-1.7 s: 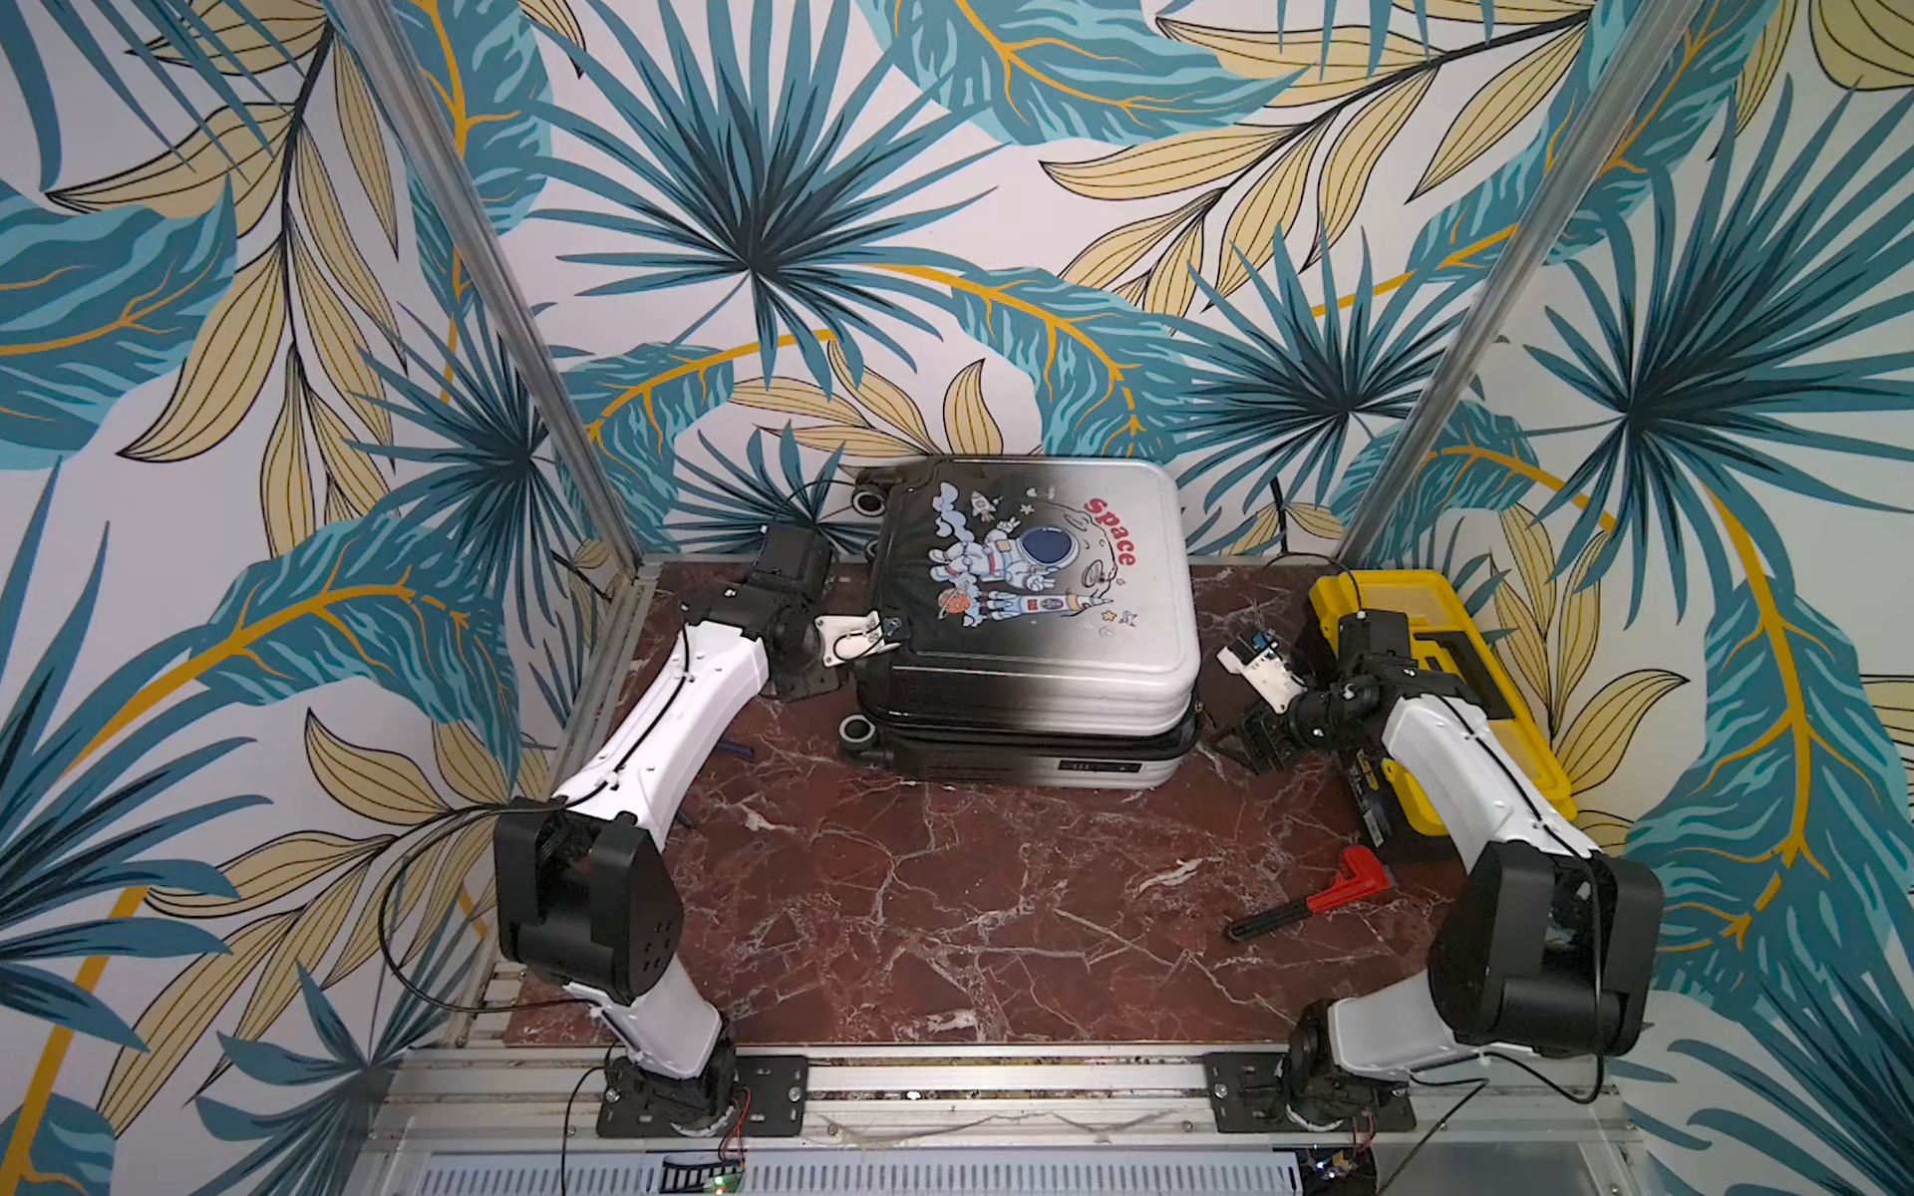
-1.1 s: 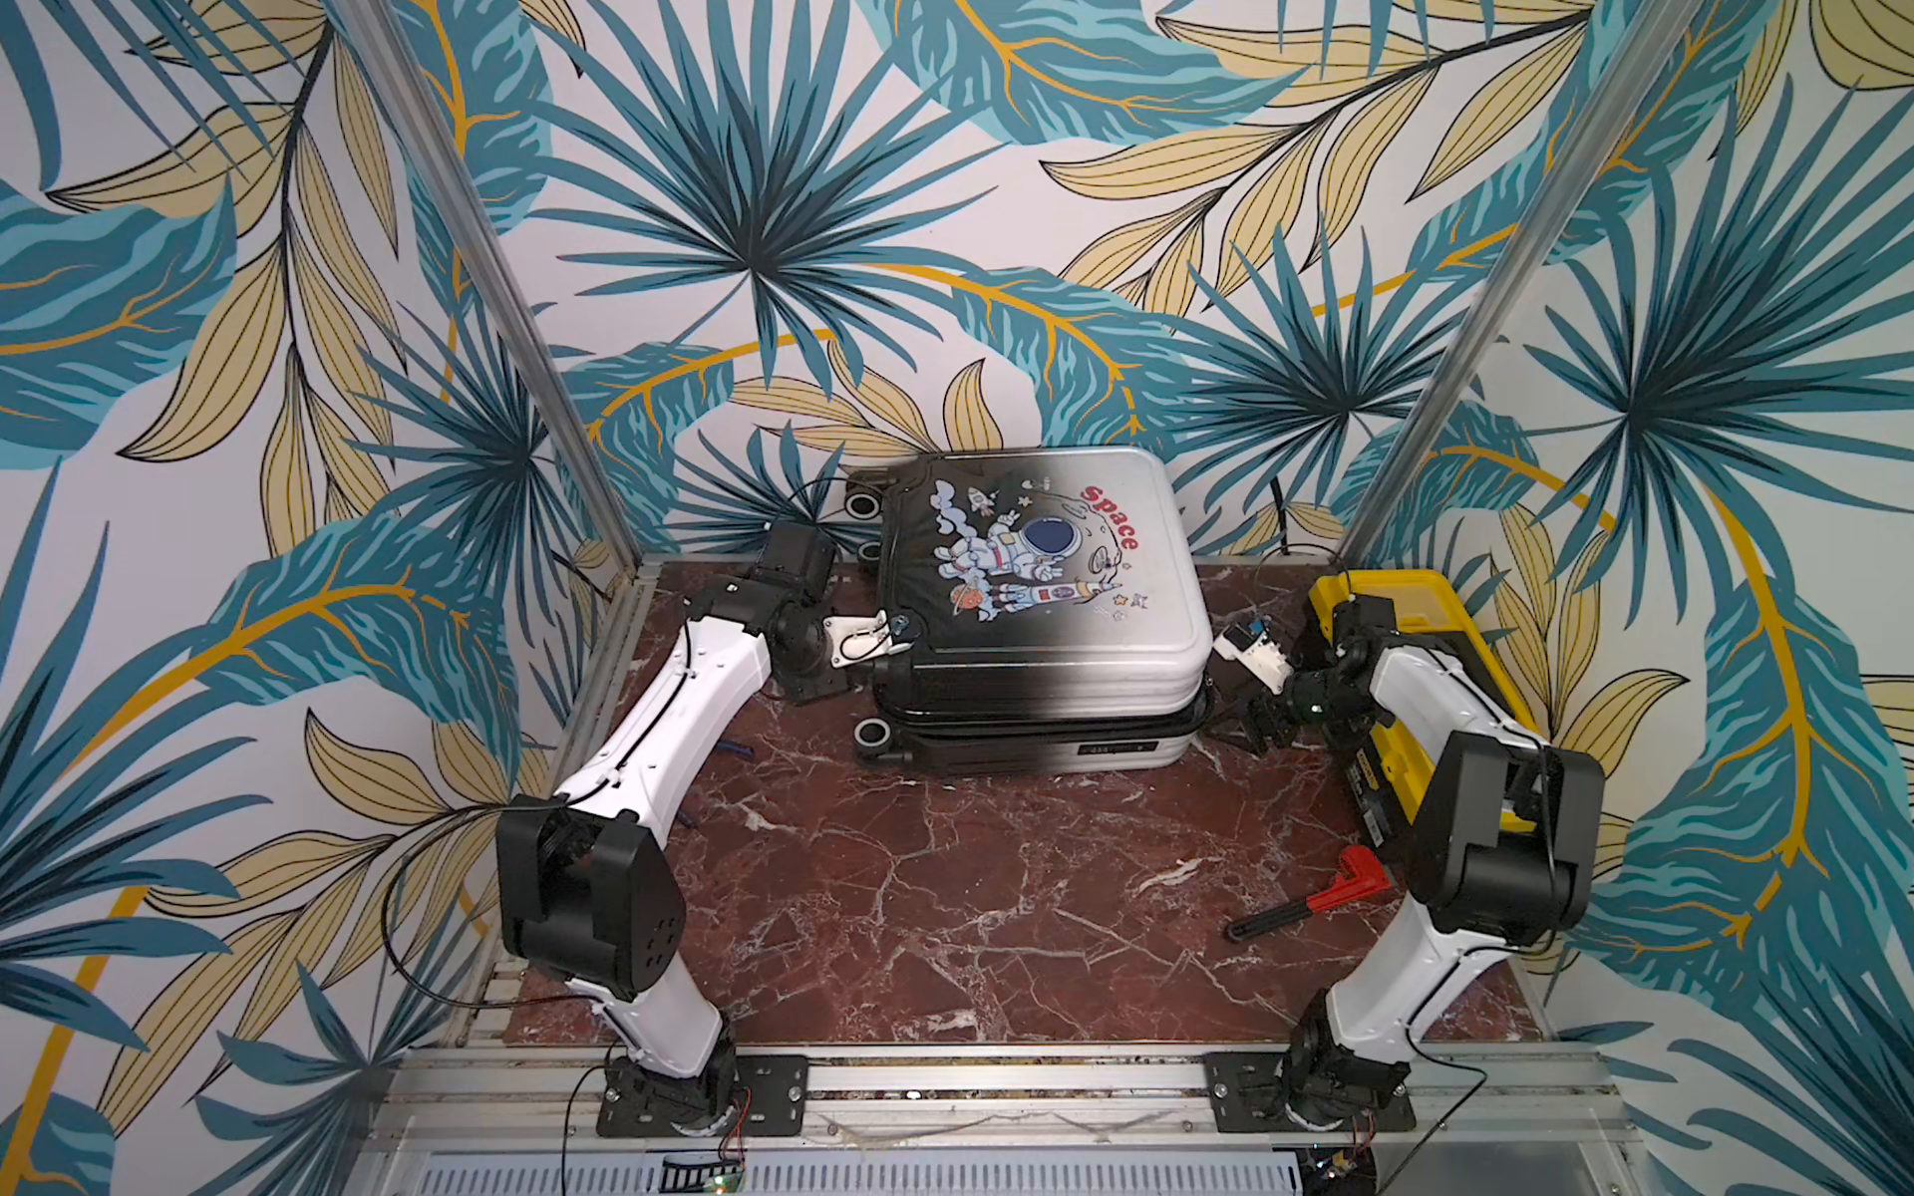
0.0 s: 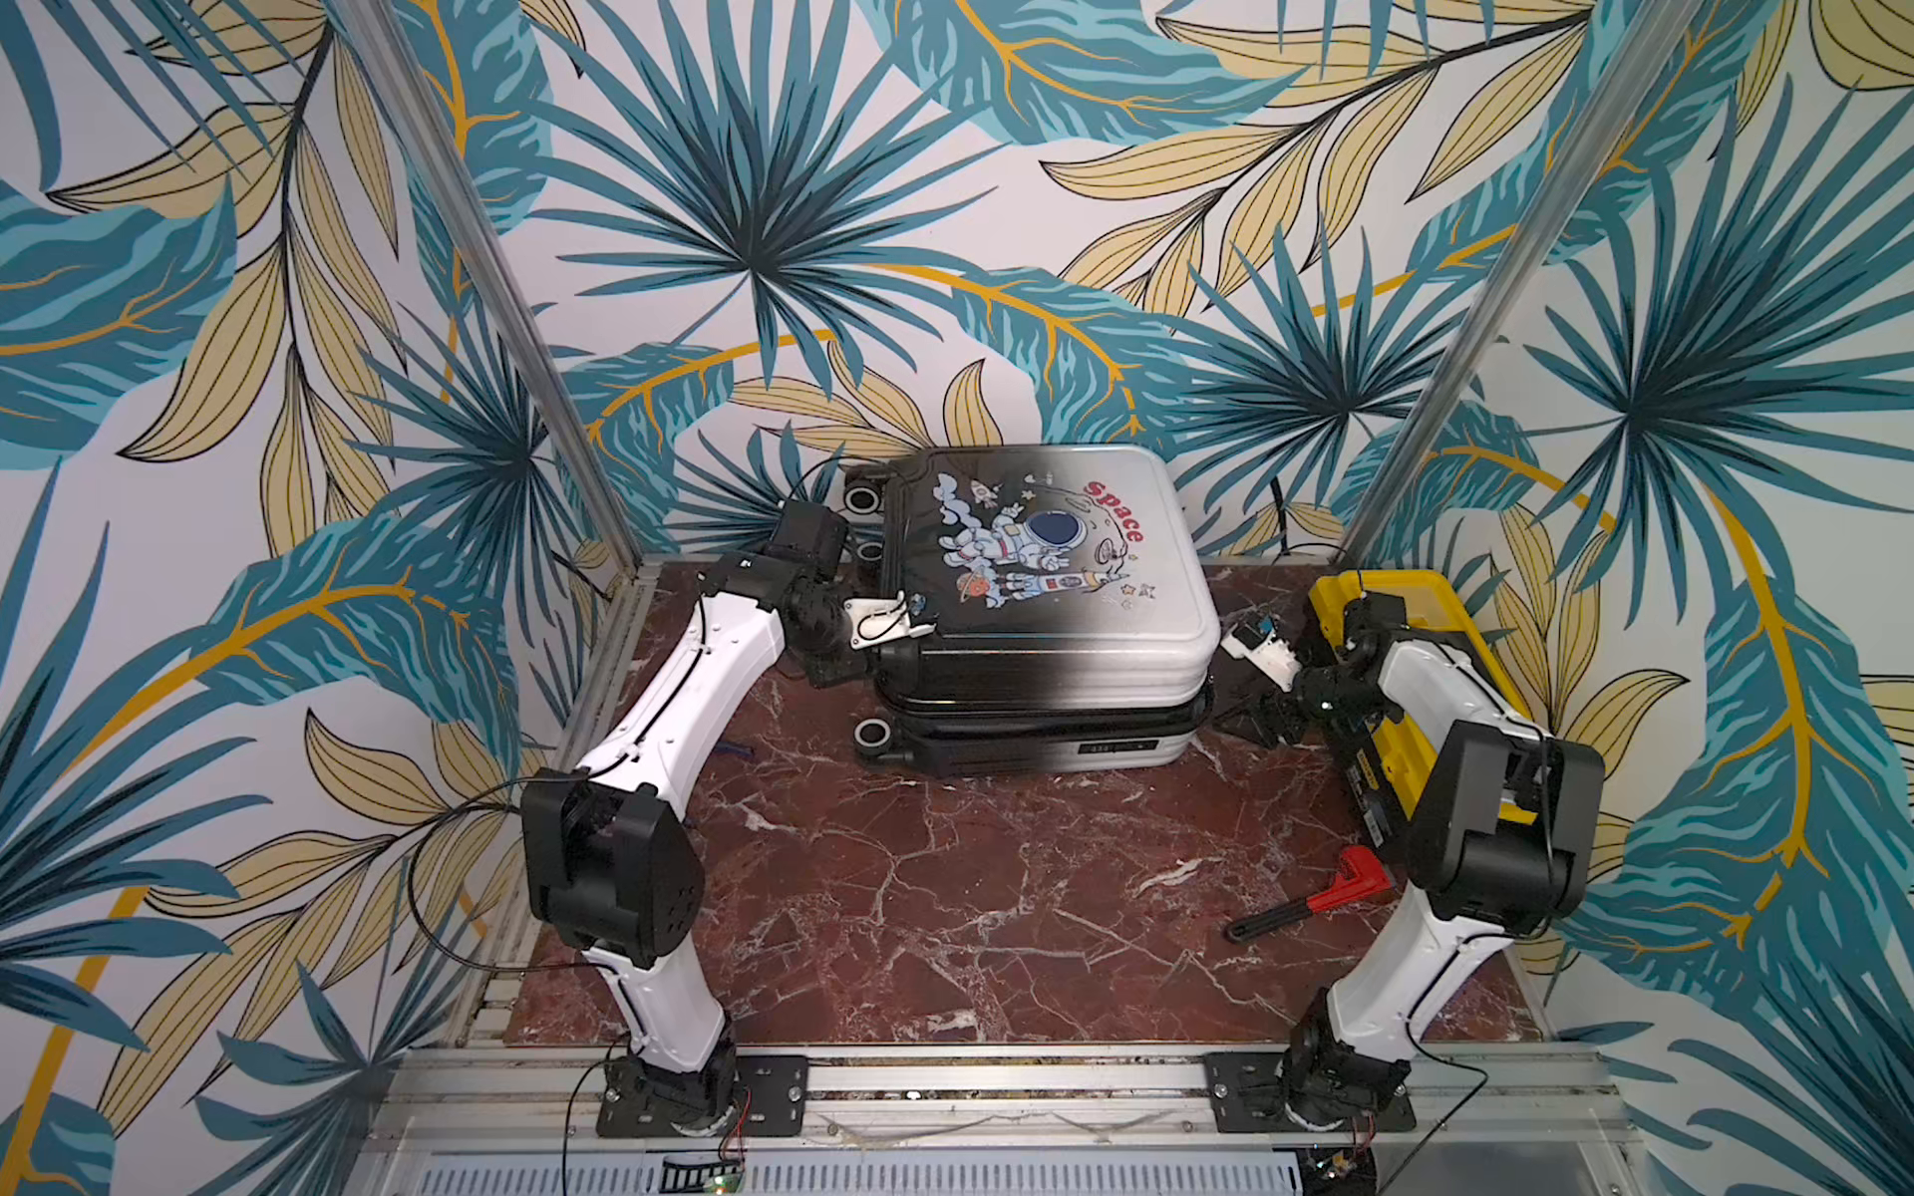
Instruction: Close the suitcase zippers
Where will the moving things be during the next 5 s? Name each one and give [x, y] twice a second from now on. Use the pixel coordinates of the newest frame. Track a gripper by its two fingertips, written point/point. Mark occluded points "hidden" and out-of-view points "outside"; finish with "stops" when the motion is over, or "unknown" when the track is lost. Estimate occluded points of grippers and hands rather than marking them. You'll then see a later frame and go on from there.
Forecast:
black and white astronaut suitcase: [1044, 607] [1046, 605] [1048, 603] [1050, 601] [1048, 601] [1049, 600] [1044, 595] [1023, 596] [980, 600] [955, 603] [948, 604]
left gripper: [906, 664]/[906, 643] [908, 662]/[908, 641] [910, 660]/[910, 639] [912, 658]/[912, 637] [910, 658]/[910, 637] [912, 657]/[912, 636] [909, 652]/[908, 631] [886, 657]/[882, 636] [845, 670]/[837, 647] [821, 680]/[809, 656] [813, 682]/[802, 658]
right gripper: [1208, 715]/[1208, 706] [1210, 704]/[1210, 695] [1212, 693]/[1212, 684] [1214, 682]/[1214, 673] [1215, 682]/[1215, 673] [1220, 684]/[1220, 675] [1202, 691]/[1202, 682] [1183, 692]/[1183, 683] [1147, 696]/[1147, 687] [1125, 675]/[1125, 666] [1121, 664]/[1121, 655]

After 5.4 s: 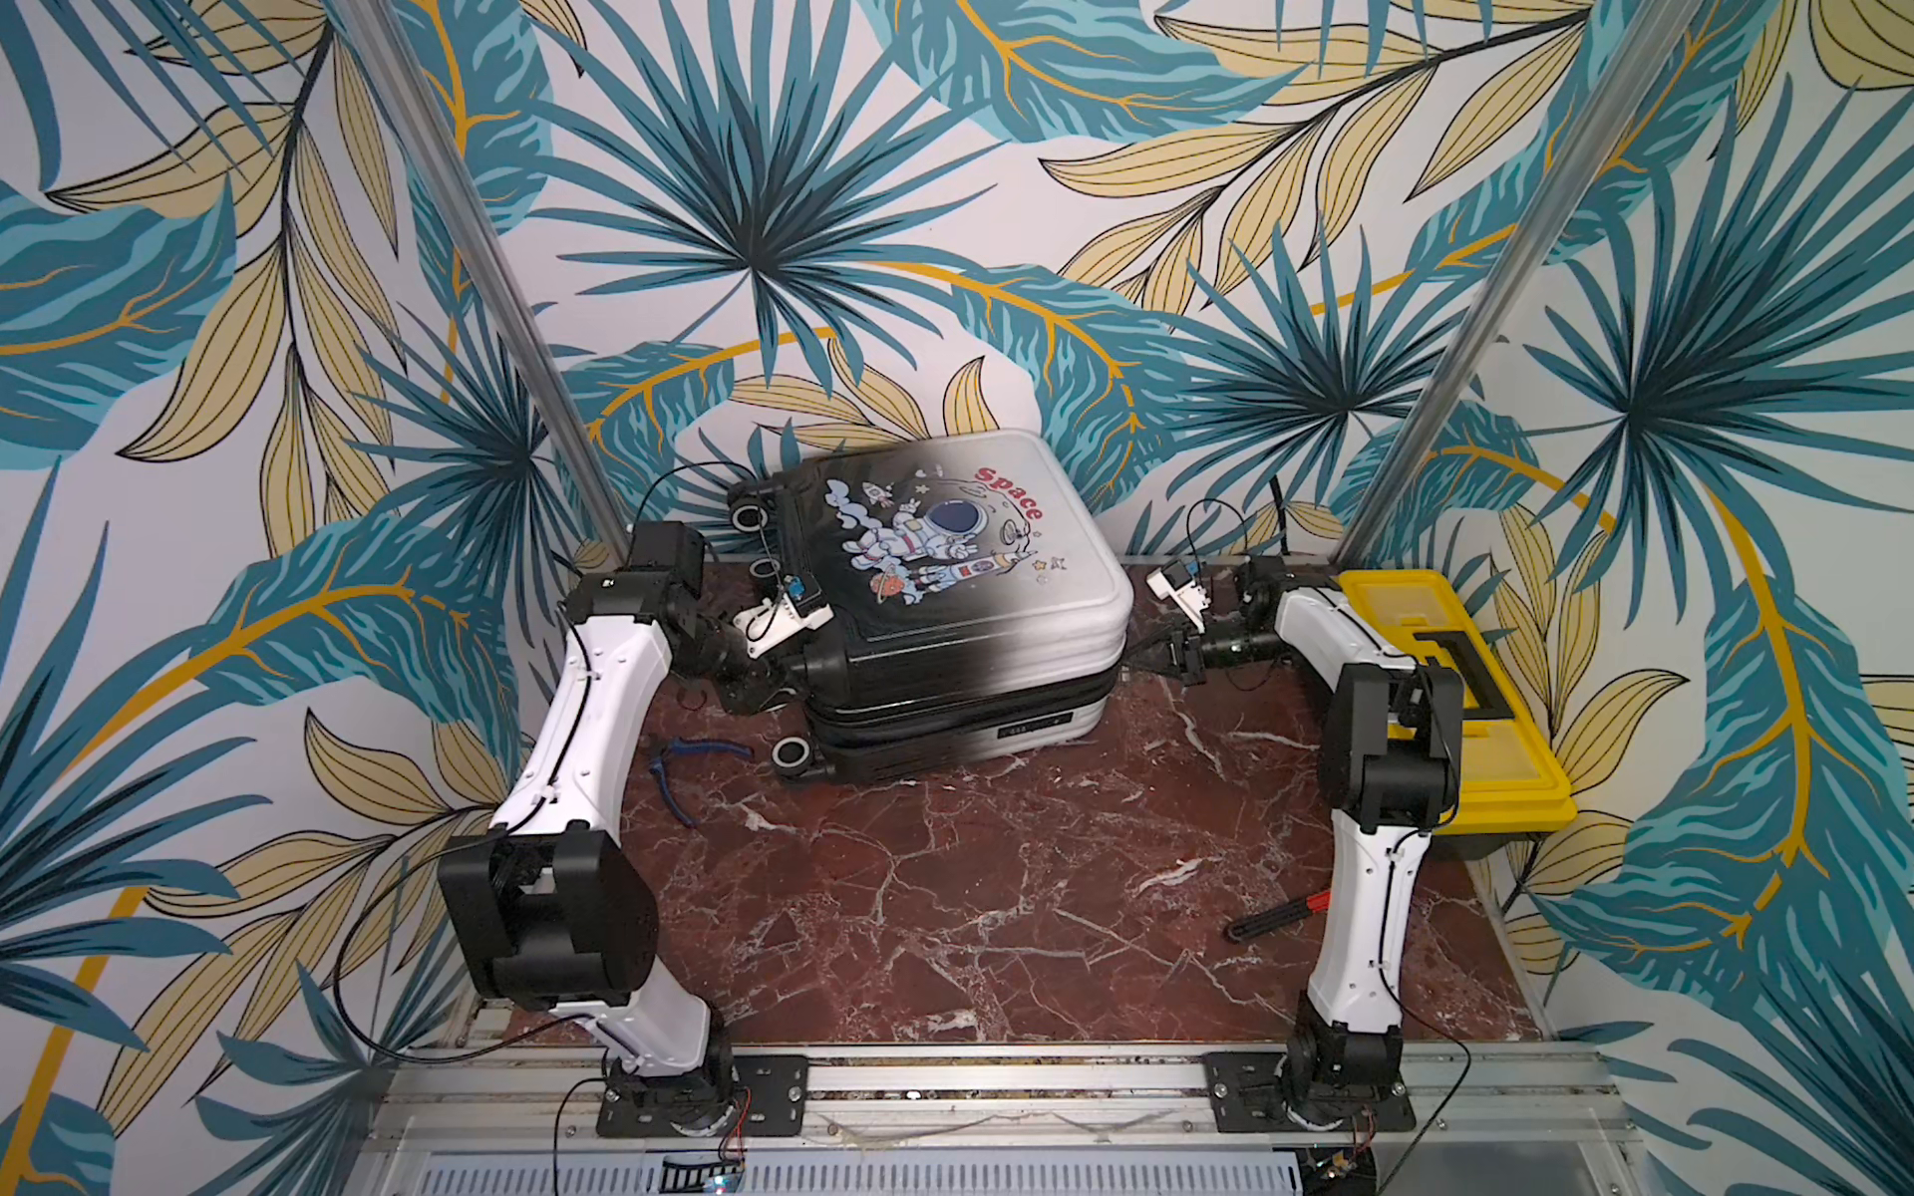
black and white astronaut suitcase: [948, 604] [945, 604] [945, 604] [968, 607] [995, 610] [1008, 613] stops
left gripper: [813, 685]/[802, 661] [813, 688]/[802, 664] [816, 690]/[807, 666] [835, 706]/[839, 682] [897, 732]/[908, 708] [936, 742]/[951, 718] [975, 768]/[990, 745] [888, 709]/[906, 682] [814, 606]/[829, 573] [818, 592]/[833, 561] [822, 592]/[837, 562]
right gripper: [1121, 664]/[1121, 655] [1119, 682]/[1119, 673] [1100, 713]/[1100, 704] [1051, 725]/[1054, 716] [963, 773]/[966, 764] [945, 789]/[948, 780] [966, 795]/[972, 786] stops

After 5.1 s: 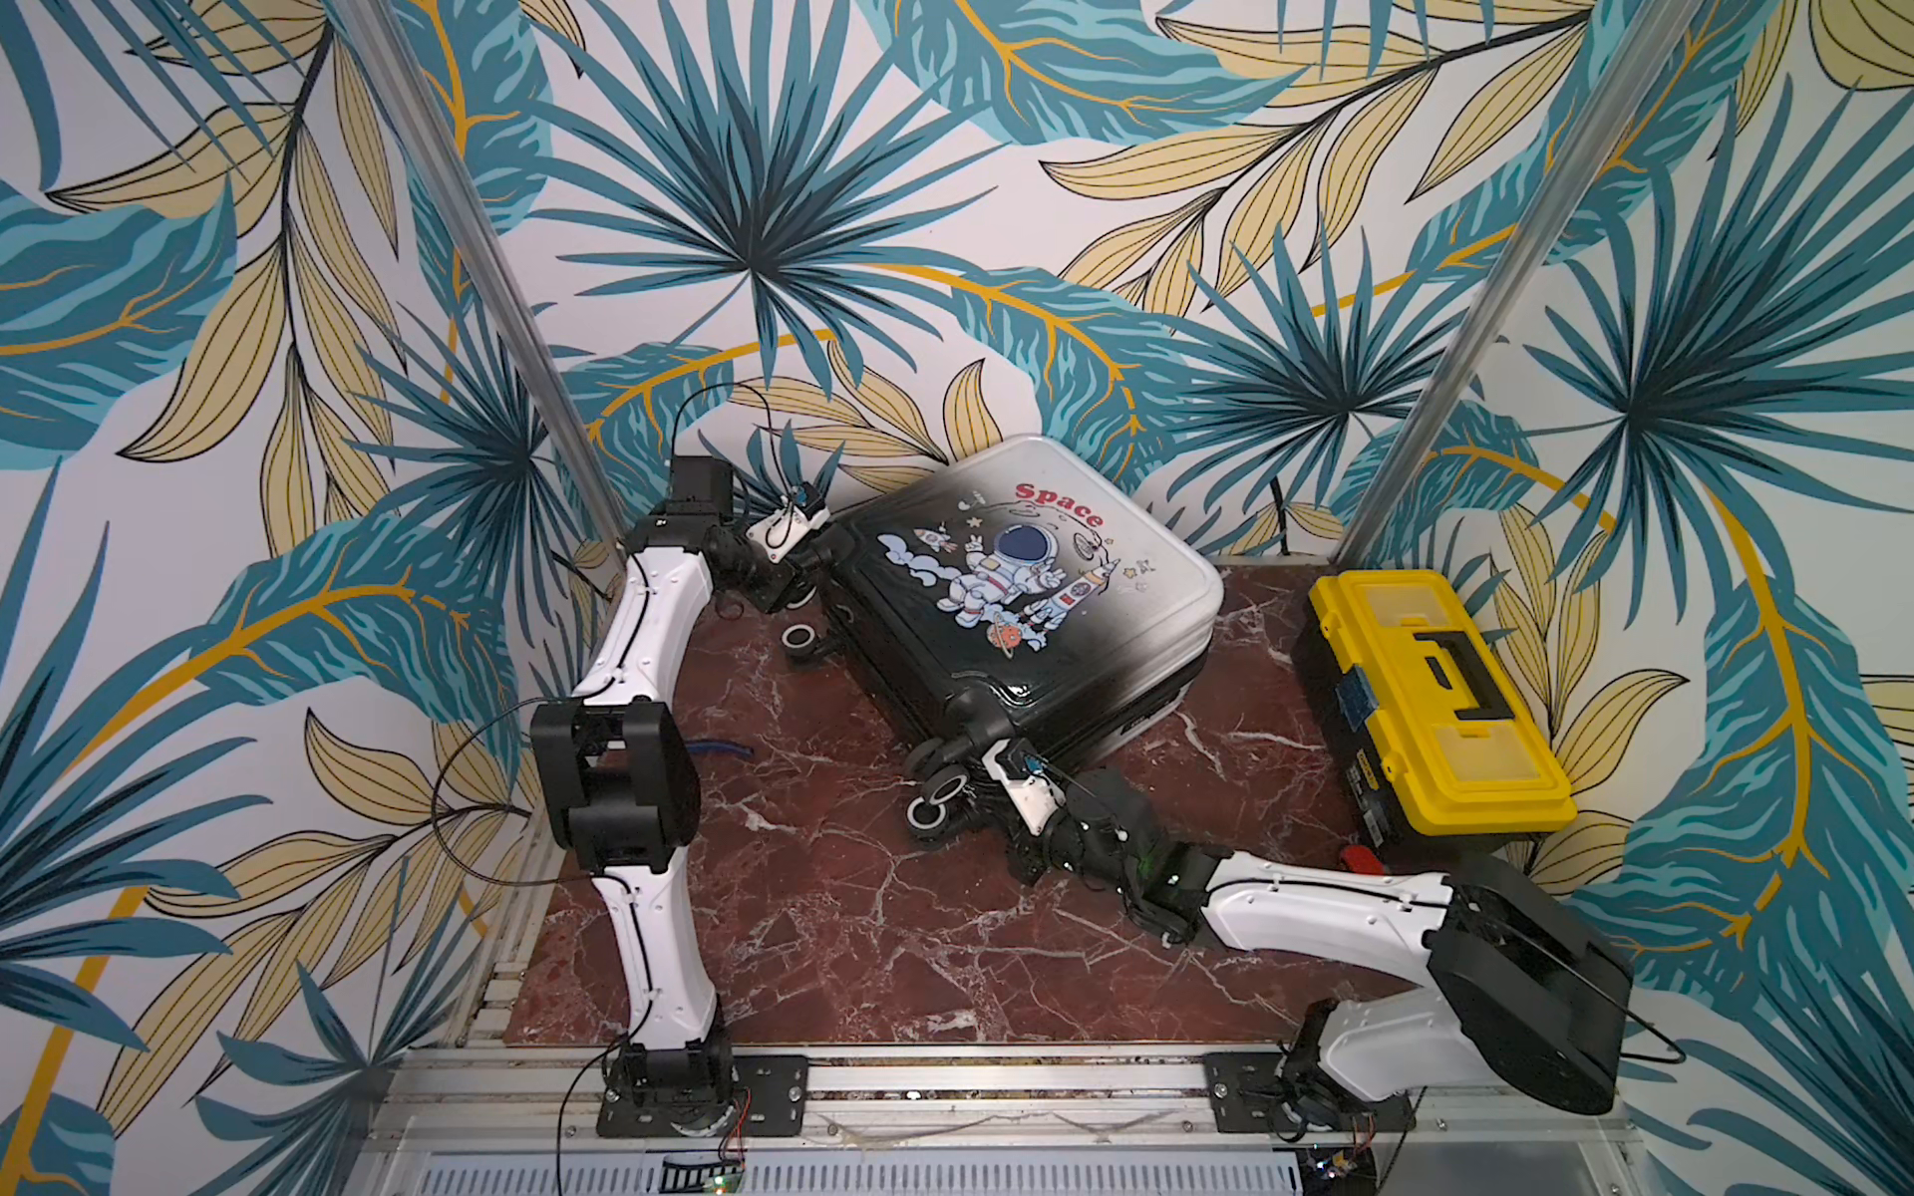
black and white astronaut suitcase: [1014, 616] [1005, 622] [987, 631] [1012, 638] [1018, 637] [1026, 635] [1042, 636] [1068, 649] [1077, 652] [1056, 655] [1054, 657]
left gripper: [822, 592]/[837, 562] [804, 637]/[819, 604] [795, 709]/[808, 676] [839, 735]/[845, 701] [848, 733]/[854, 699] [859, 734]/[865, 701] [881, 745]/[887, 712] [906, 771]/[915, 739] [900, 762]/[909, 730] [864, 765]/[870, 733] [834, 754]/[840, 716]
right gripper: [975, 801]/[981, 792] [996, 816]/[1002, 807] [1056, 819]/[1065, 810] [1102, 830]/[1111, 821] [1090, 827]/[1099, 818] [1062, 811]/[1071, 803] [1043, 798]/[1052, 792] [957, 795]/[963, 786] [903, 780]/[909, 771] [891, 774]/[897, 765] [949, 770]/[962, 757]

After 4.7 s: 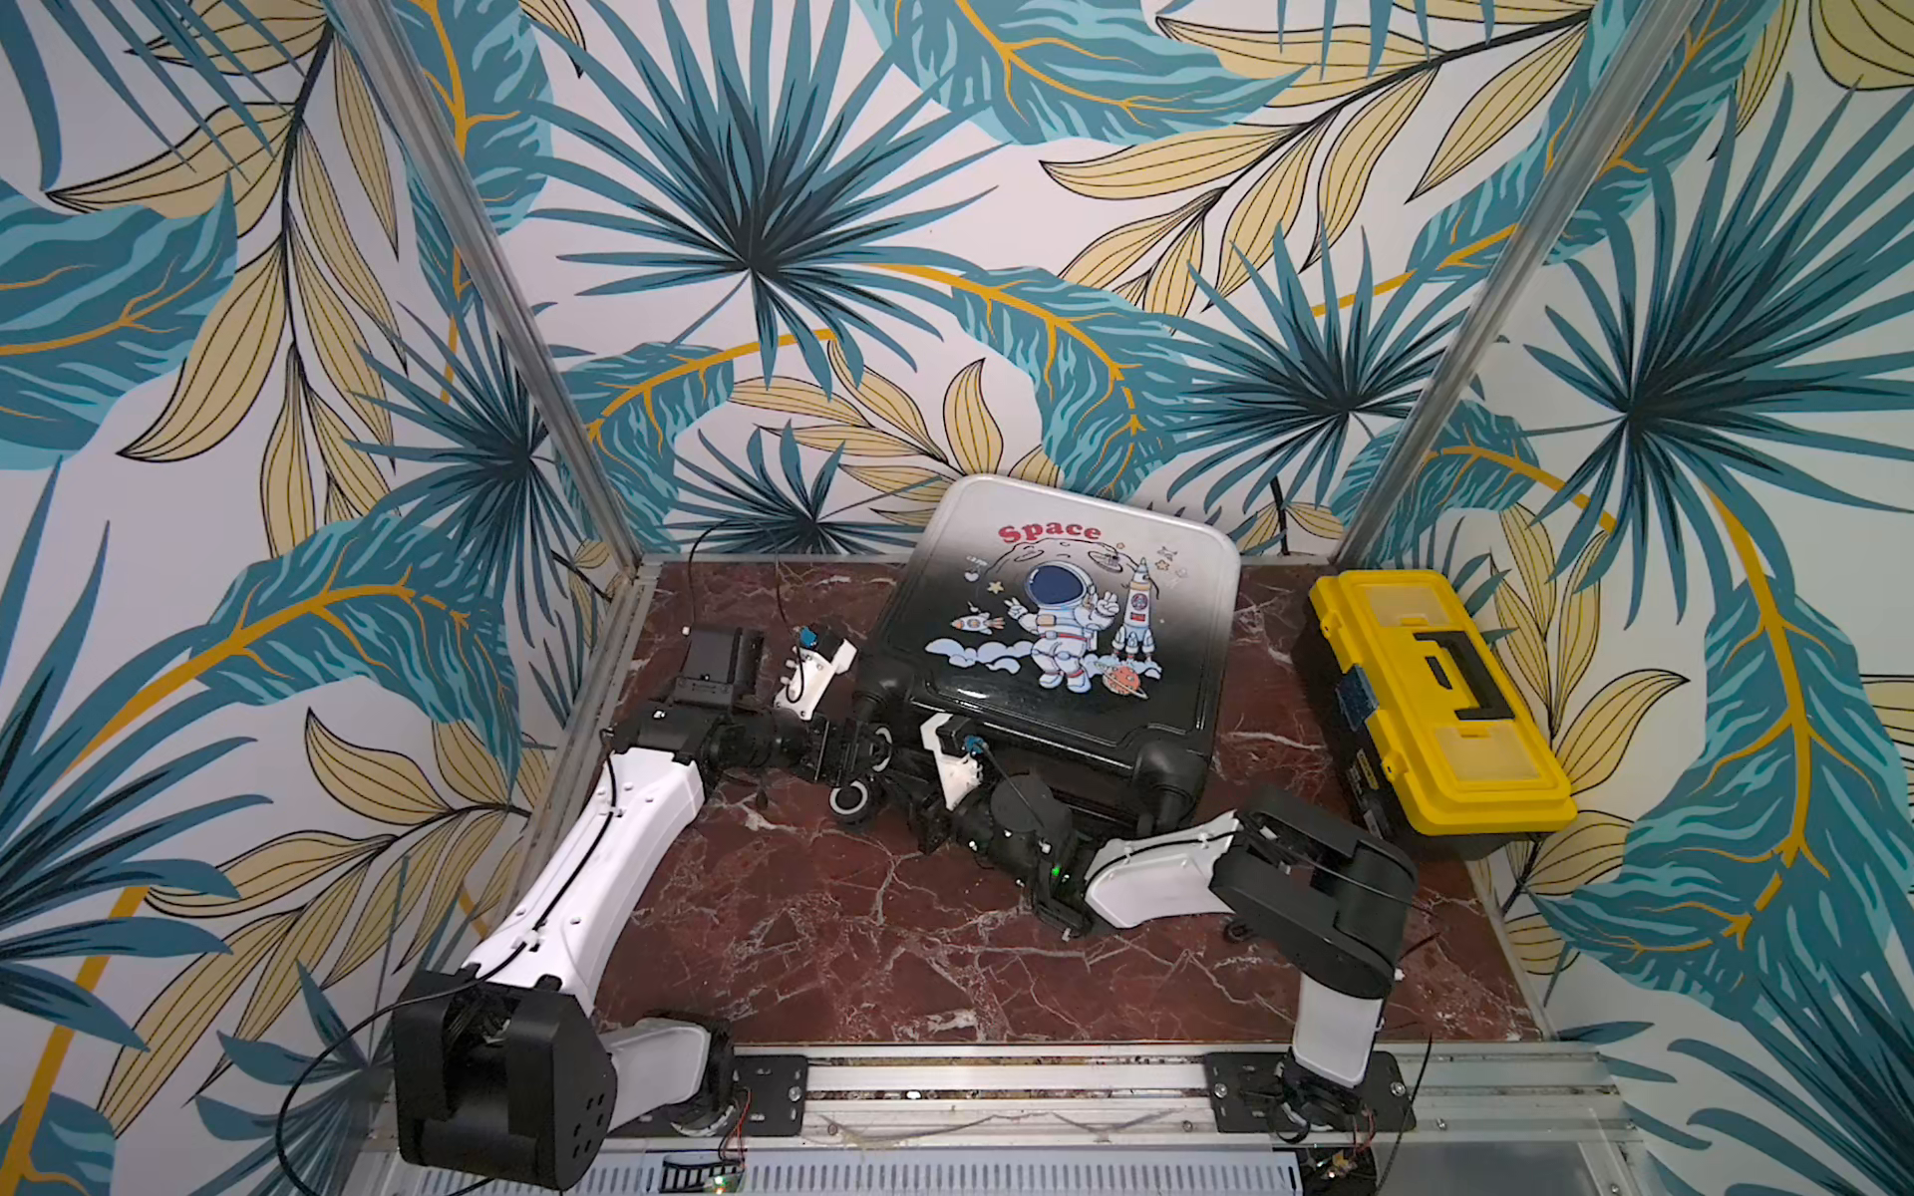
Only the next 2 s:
left gripper: [858, 768]/[864, 736] [812, 742]/[819, 698] [766, 715]/[775, 661] [749, 716]/[746, 671] [754, 743]/[747, 699]
right gripper: [894, 777]/[900, 768] [997, 764]/[1017, 747] [1101, 750]/[1133, 727] [1189, 729]/[1214, 699] [1236, 761]/[1251, 720]

